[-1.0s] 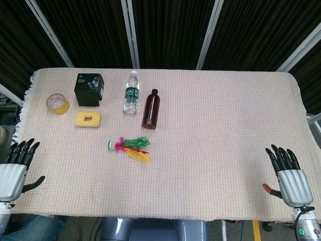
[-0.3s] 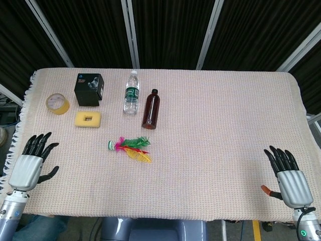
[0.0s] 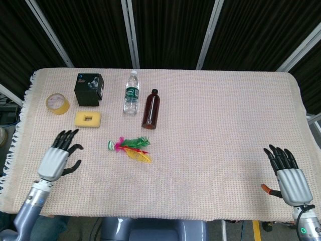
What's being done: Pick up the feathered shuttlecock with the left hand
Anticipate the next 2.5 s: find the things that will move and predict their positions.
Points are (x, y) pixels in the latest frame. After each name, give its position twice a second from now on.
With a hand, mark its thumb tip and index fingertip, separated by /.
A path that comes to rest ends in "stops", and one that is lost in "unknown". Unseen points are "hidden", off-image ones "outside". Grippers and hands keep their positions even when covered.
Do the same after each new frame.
colorful feathered shuttlecock: (131, 148) (131, 148) (131, 148) (131, 148) (124, 146) (107, 142)
left hand: (80, 160)/(83, 149) (123, 159)/(127, 147) (137, 157)/(139, 144) (147, 155)/(147, 150) (134, 151)/(133, 148) (99, 151)/(98, 148)
right hand: (261, 185)/(264, 149) (265, 186)/(269, 149) (268, 188)/(273, 150) (271, 187)/(278, 149) (273, 186)/(281, 148) (270, 185)/(278, 148)

